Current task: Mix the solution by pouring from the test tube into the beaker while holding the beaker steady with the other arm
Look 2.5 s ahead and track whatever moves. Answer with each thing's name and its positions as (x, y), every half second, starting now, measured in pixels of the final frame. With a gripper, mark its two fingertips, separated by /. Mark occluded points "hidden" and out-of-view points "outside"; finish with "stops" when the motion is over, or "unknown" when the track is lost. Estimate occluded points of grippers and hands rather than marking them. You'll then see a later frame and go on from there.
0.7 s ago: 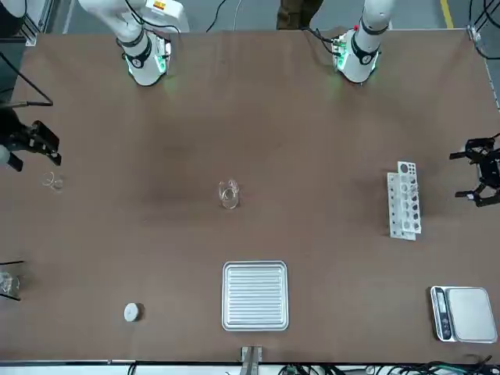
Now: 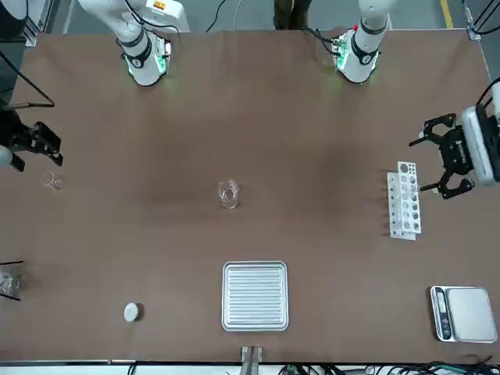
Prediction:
right gripper: (409, 145)/(420, 189) (406, 141)/(428, 174) (403, 138)/(435, 159) (404, 136)/(444, 147) (412, 138)/(453, 148) (399, 141)/(435, 151)

